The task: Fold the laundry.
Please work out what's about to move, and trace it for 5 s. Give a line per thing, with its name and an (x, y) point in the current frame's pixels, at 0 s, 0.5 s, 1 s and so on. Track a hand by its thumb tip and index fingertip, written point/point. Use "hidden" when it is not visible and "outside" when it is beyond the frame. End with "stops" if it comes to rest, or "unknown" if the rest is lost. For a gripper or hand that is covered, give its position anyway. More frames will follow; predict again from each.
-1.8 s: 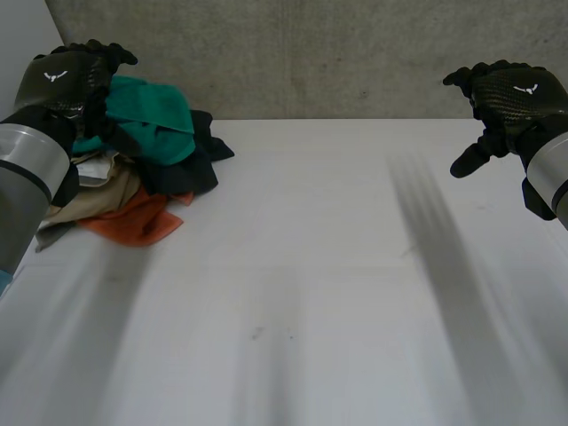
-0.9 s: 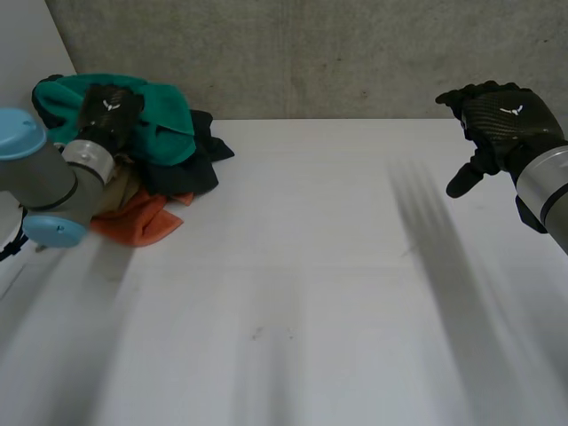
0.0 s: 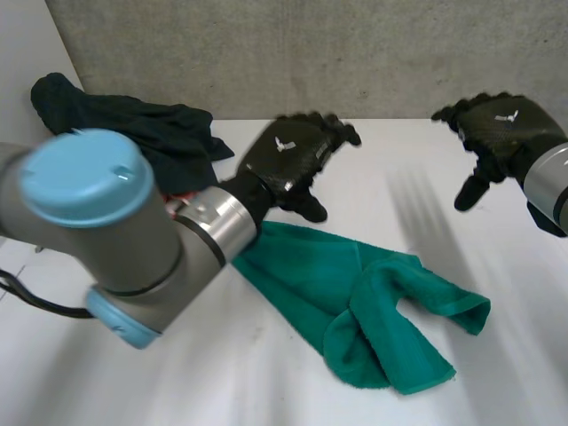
green towel: (351, 297) (352, 297) (346, 246) (322, 82) (354, 224) (346, 232) (339, 240) (333, 253) (355, 75) (315, 206) (321, 238)
left robot hand: (322, 217)/(358, 142) (322, 252)/(352, 204) (300, 235)/(323, 205) (227, 105)/(240, 60) (232, 169)/(248, 121) (228, 170)/(244, 125) (225, 172)/(239, 130) (222, 182)/(238, 144) (177, 27)/(185, 2) (213, 246)/(226, 213) (225, 239)/(255, 178)
right robot hand: (459, 207)/(433, 117) (449, 249)/(425, 188) (458, 230)/(438, 196) (491, 72)/(481, 45) (478, 117)/(469, 84) (488, 147)/(475, 116) (499, 178)/(481, 148) (503, 203)/(481, 175) outside (459, 216)/(440, 184) (453, 269)/(428, 232)

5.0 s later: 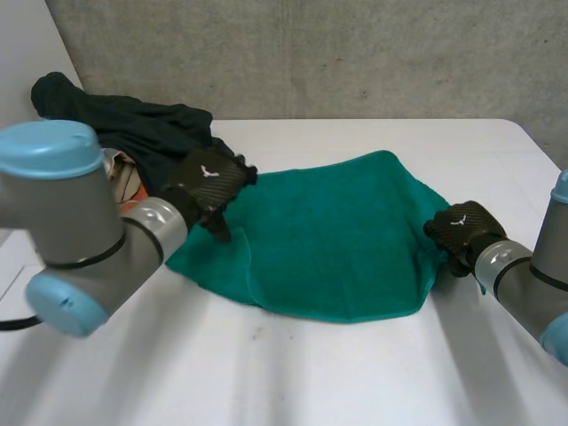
green towel: (321, 238) (321, 238) (333, 226) (359, 206) (357, 119) (355, 68) (355, 163) (355, 258) (362, 243) (364, 244) (375, 245)
left robot hand: (225, 239)/(255, 178) (227, 257)/(260, 220) (205, 227)/(233, 196) (160, 186)/(188, 160) (155, 106)/(172, 75) (152, 63)/(162, 28) (157, 168)/(172, 134) (161, 272)/(183, 241) (201, 209)/(219, 182) (218, 210)/(236, 171) (208, 221)/(231, 164)
right robot hand: (453, 269)/(428, 232) (458, 270)/(434, 232) (490, 244)/(464, 208) (550, 178)/(524, 145) outside outside outside (564, 282)/(546, 258) (532, 217)/(513, 185) (529, 264)/(501, 207) (478, 235)/(448, 186)

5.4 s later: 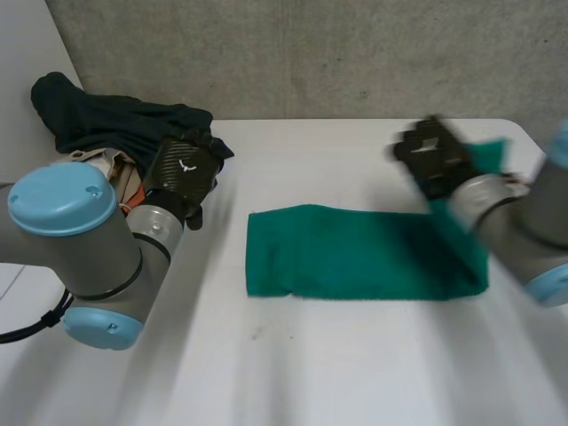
green towel: (386, 243) (337, 253) (332, 253) (324, 255) (321, 259) (319, 263) (319, 262) (345, 241) (414, 195) (508, 175) (519, 180)
left robot hand: (195, 226)/(225, 155) (209, 233)/(237, 157) (235, 241)/(269, 163) (238, 224)/(269, 142) (279, 242)/(306, 167) (282, 295)/(307, 234) (301, 275)/(348, 199) (316, 261)/(379, 173) (325, 256)/(393, 163) (342, 257)/(416, 161) (260, 177)/(303, 81)
right robot hand: (426, 191)/(397, 155) (390, 268)/(344, 203) (389, 275)/(360, 240) (346, 241)/(320, 188) (368, 253)/(342, 176) (358, 293)/(333, 230) (358, 302)/(339, 239) (383, 270)/(371, 218) (449, 195)/(448, 158) (528, 186)/(550, 129) (518, 182)/(505, 124)

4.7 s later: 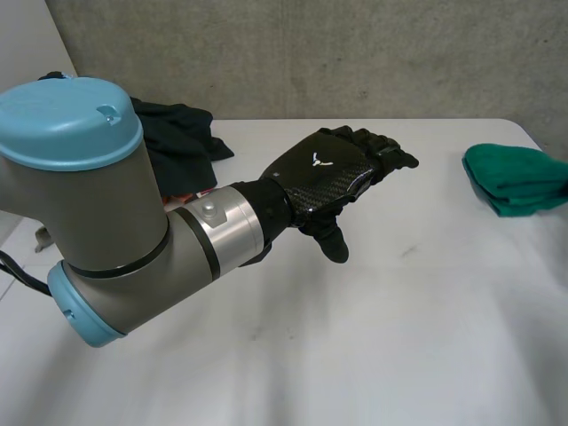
dark navy shorts: (138, 135) (138, 135) (139, 132) (155, 128) (164, 126) (168, 114) (226, 129) (314, 277) (310, 267) (307, 258) (321, 254)
khaki shorts: hidden (87, 185) (89, 181) (95, 180) (101, 180) (109, 178) hidden (124, 162) stops
left robot hand: (343, 260)/(417, 164) (204, 122)/(227, 25) (120, 149)/(127, 114) (217, 133)/(228, 69) (186, 132)/(195, 70) (146, 91)/(156, 48) (271, 67)/(289, 22) (323, 224)/(352, 190) (261, 211)/(282, 176) (199, 198)/(213, 162) (322, 219)/(359, 172)
right robot hand: (563, 190)/(566, 155) (489, 178)/(462, 103) (465, 289)/(408, 217) (475, 282)/(429, 203) (481, 283)/(440, 204) (482, 289)/(442, 210) (485, 285)/(446, 207) (482, 284)/(443, 205) (468, 285)/(429, 205) (454, 286)/(415, 204) (472, 270)/(440, 185)

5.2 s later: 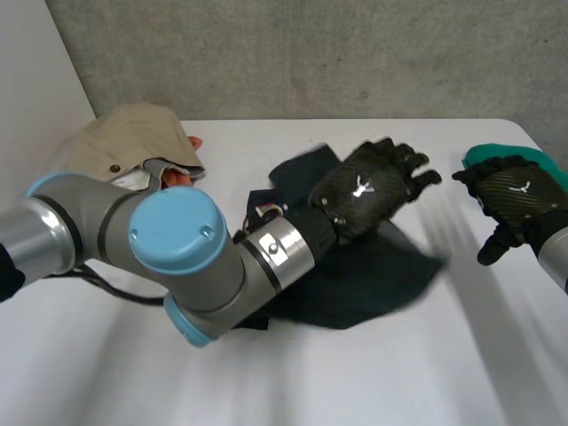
dark navy shorts: (328, 253) (327, 262) (327, 264) (293, 146) (324, 200) (320, 239) (316, 278) (325, 250) (335, 237) (344, 244) (353, 251)
left robot hand: (390, 231)/(438, 178) (262, 271)/(284, 217) (241, 331)/(263, 288) (182, 111)/(209, 67) (204, 124)/(220, 93) (198, 251)/(221, 214) (192, 378)/(222, 335) (225, 256)/(246, 219) (241, 189)/(259, 144) (239, 200)/(262, 135) (238, 212)/(265, 127)
right robot hand: (482, 262)/(453, 176) (471, 304)/(410, 232) (430, 299)/(397, 249) (486, 131)/(450, 87) (444, 148)/(415, 121) (448, 238)/(417, 206) (452, 328)/(419, 292) (435, 259)/(411, 224) (402, 235)/(381, 202) (363, 270)/(339, 236) (323, 304)/(297, 270)

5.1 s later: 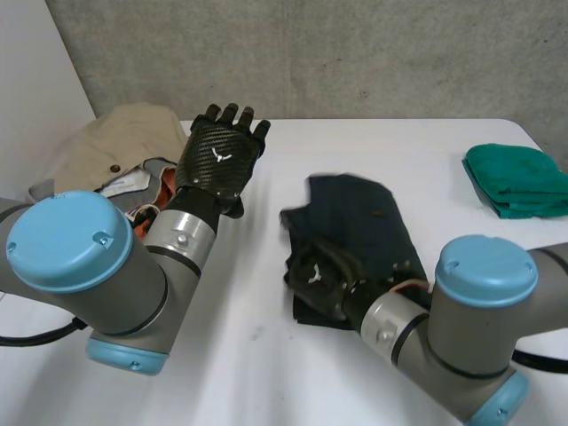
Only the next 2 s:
dark navy shorts: (355, 253) (355, 260) (355, 266) (352, 265) (351, 264)
left robot hand: (238, 214)/(265, 125) (273, 250)/(295, 174) (308, 286)/(324, 222) (338, 250)/(383, 163) (357, 229)/(418, 127)
right robot hand: (315, 311)/(288, 277) (354, 296)/(328, 245) (393, 281)/(367, 214) (397, 315)/(361, 240) (399, 335)/(358, 256)

